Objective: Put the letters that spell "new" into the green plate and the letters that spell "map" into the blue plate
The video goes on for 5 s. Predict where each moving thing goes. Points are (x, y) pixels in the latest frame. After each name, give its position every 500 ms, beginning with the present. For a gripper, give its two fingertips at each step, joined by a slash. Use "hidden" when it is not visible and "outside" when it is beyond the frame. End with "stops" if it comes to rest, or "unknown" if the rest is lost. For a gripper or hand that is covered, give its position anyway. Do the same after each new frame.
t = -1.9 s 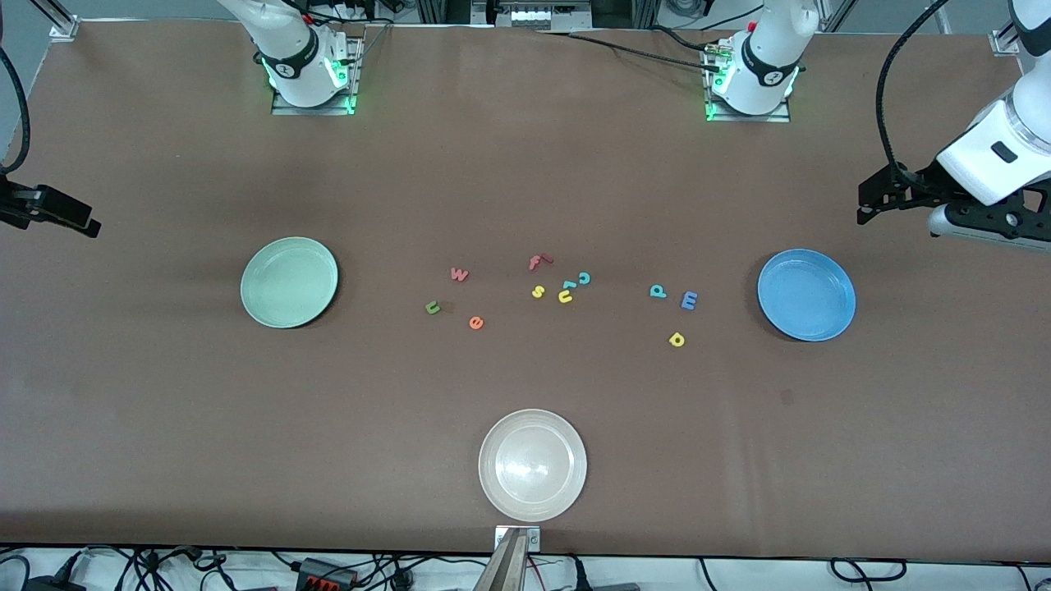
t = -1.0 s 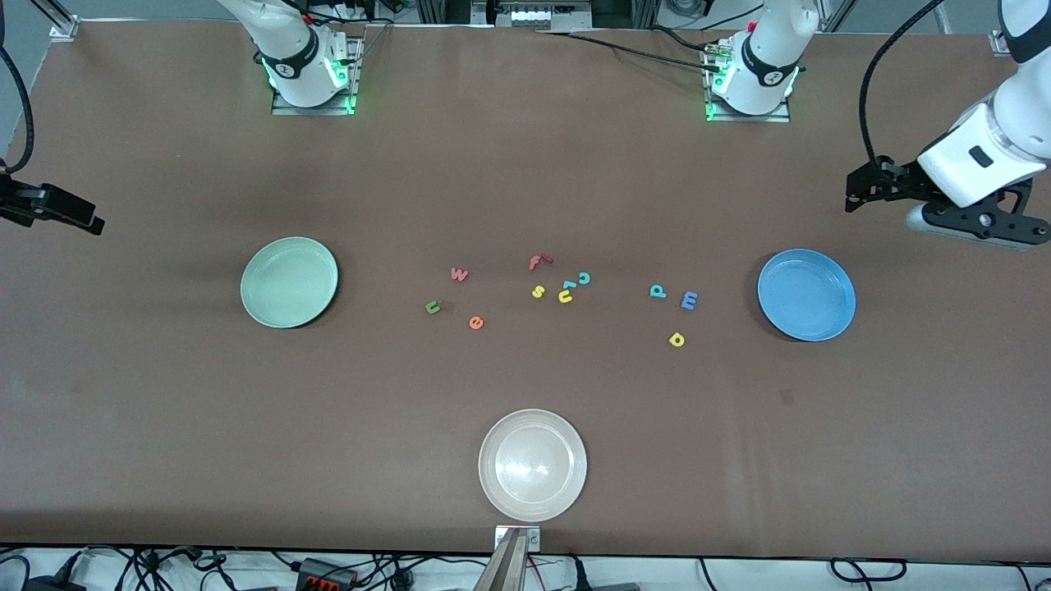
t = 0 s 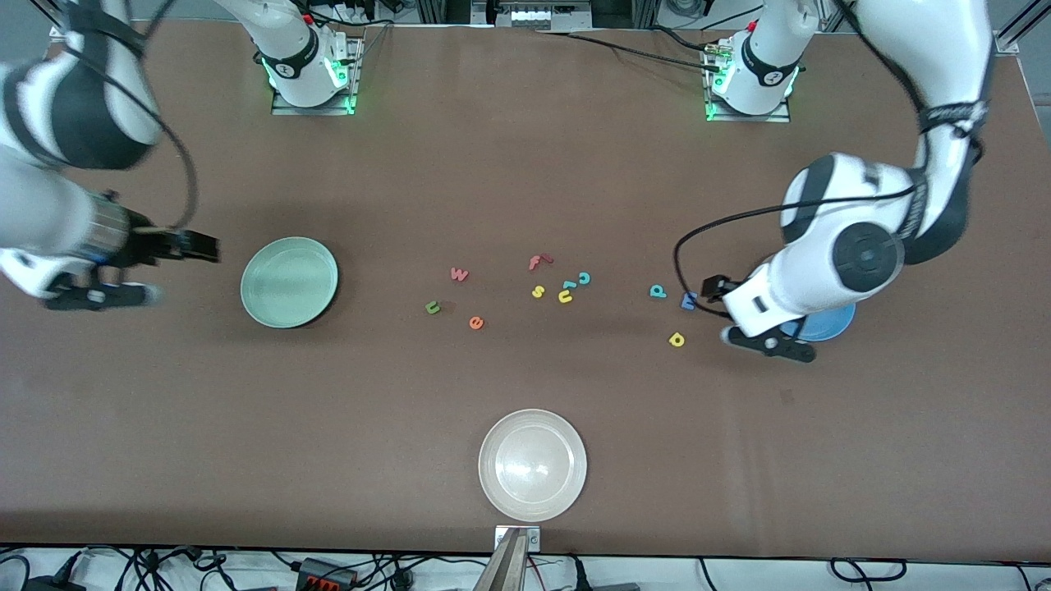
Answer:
yellow letter a: (677, 340) hidden hidden hidden hidden hidden hidden hidden hidden hidden (787, 304)
robot's left gripper: (713, 297)/(764, 309) (673, 327)/(714, 347) (667, 334)/(697, 352) (661, 335)/(685, 350) (671, 342)/(682, 349) (757, 332)/(770, 339) (783, 310)/(795, 313) (772, 309)/(809, 319) (705, 293)/(749, 310) (676, 287)/(718, 302) (672, 293)/(711, 307)
robot's right gripper: (165, 259)/(220, 256) (298, 284)/(346, 274) (359, 291)/(405, 284) (395, 303)/(439, 298) (411, 304)/(451, 298) (417, 309)/(450, 301) (421, 310)/(447, 303) (427, 311)/(439, 308) (336, 301)/(349, 300) (298, 274)/(310, 274) (290, 280)/(321, 281)

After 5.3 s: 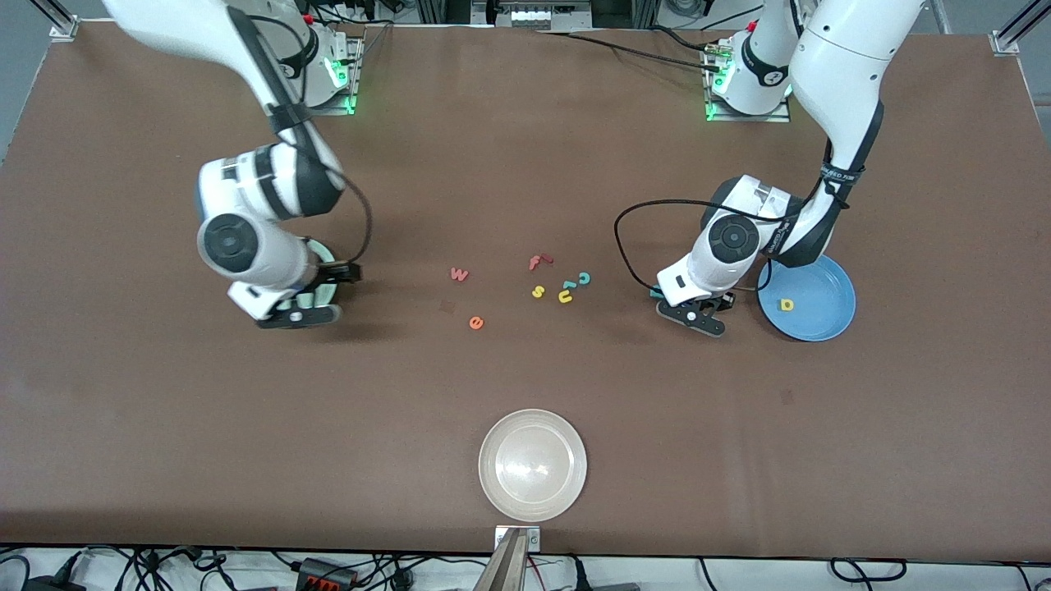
red letter w: (460, 274) (460, 274) (460, 274) hidden hidden hidden hidden hidden hidden (309, 261) hidden
robot's left gripper: (677, 297)/(701, 306) (690, 306)/(702, 310) (775, 306)/(788, 310) (801, 273)/(815, 275) (750, 285)/(793, 296) (659, 278)/(703, 288) (654, 286)/(692, 308) (653, 276)/(672, 314) (667, 274)/(668, 313) (658, 273)/(657, 303) (657, 277)/(655, 299)
robot's right gripper: (310, 284)/(355, 279) (387, 278)/(428, 267) (414, 282)/(446, 253) (443, 292)/(467, 259) (460, 283)/(474, 257) (457, 285)/(468, 261) (452, 287)/(457, 276) (343, 293)/(353, 284) (296, 263)/(307, 256) (300, 266)/(319, 254) (337, 292)/(372, 263)

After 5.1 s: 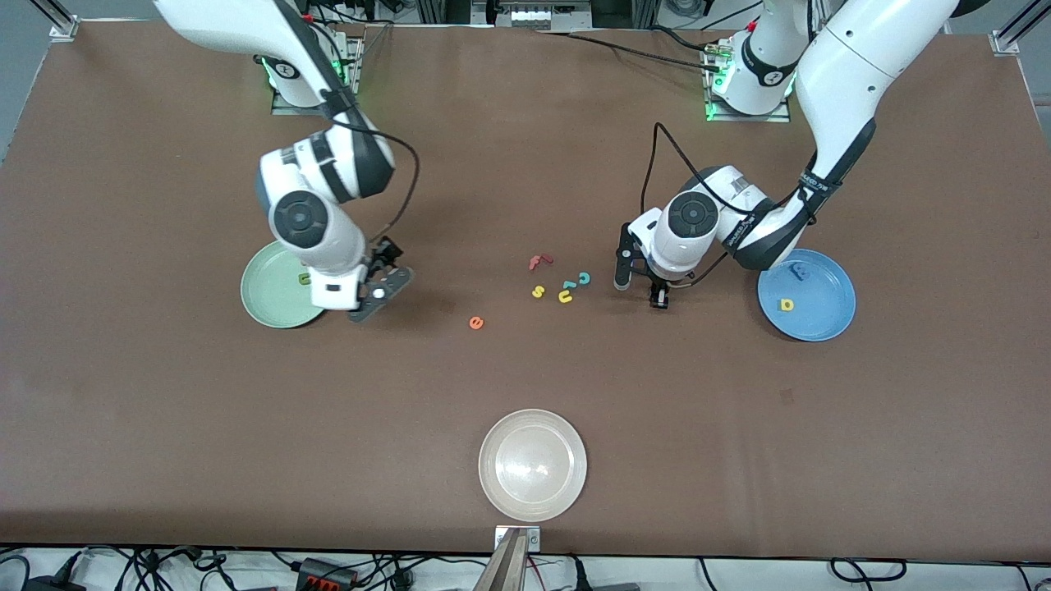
orange letter e: (476, 323) (476, 323) hidden hidden hidden hidden hidden hidden hidden (284, 282) (282, 282)
robot's left gripper: (656, 277)/(654, 299) (655, 284)/(653, 299) (669, 291)/(668, 302) (750, 289)/(758, 300) (797, 282)/(809, 287) (792, 277)/(819, 283) (798, 279)/(848, 288) (868, 278)/(932, 284) (904, 256)/(968, 255) (882, 229)/(950, 231) (874, 223)/(937, 225)
robot's right gripper: (364, 295)/(397, 267) (425, 304)/(453, 286) (463, 319)/(489, 300) (468, 328)/(493, 310) (473, 331)/(495, 315) (478, 329)/(489, 321) (413, 305)/(426, 300) (317, 276)/(330, 275) (282, 275)/(295, 275) (279, 281)/(292, 282) (245, 288)/(282, 289)

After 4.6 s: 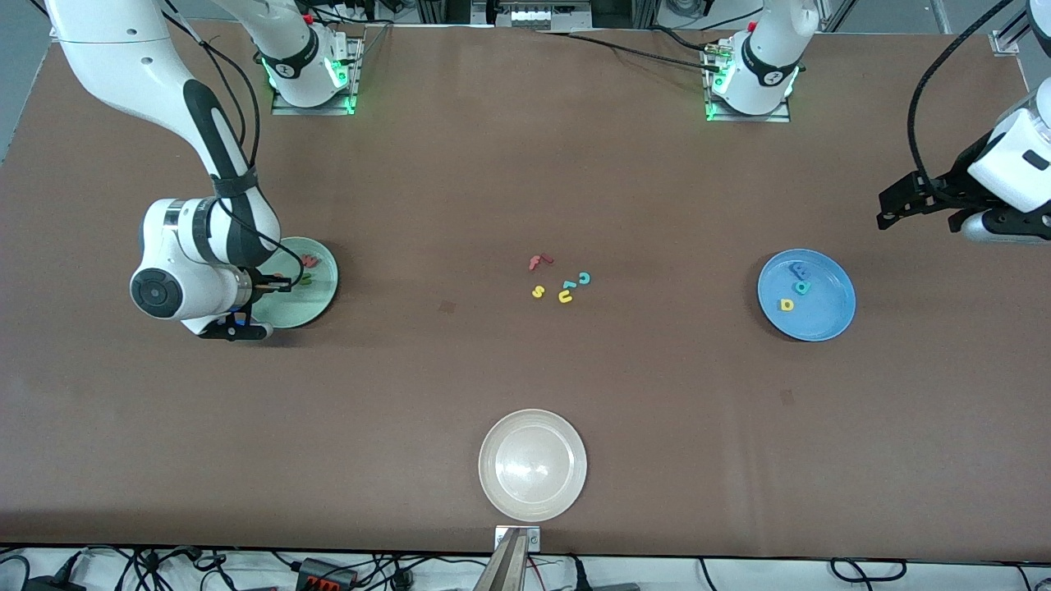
robot's right gripper: (276, 282)/(290, 282) (224, 286)/(269, 288) (137, 279)/(191, 285) (30, 248)/(89, 258) (23, 230)/(88, 239) (59, 198)/(119, 204) stops

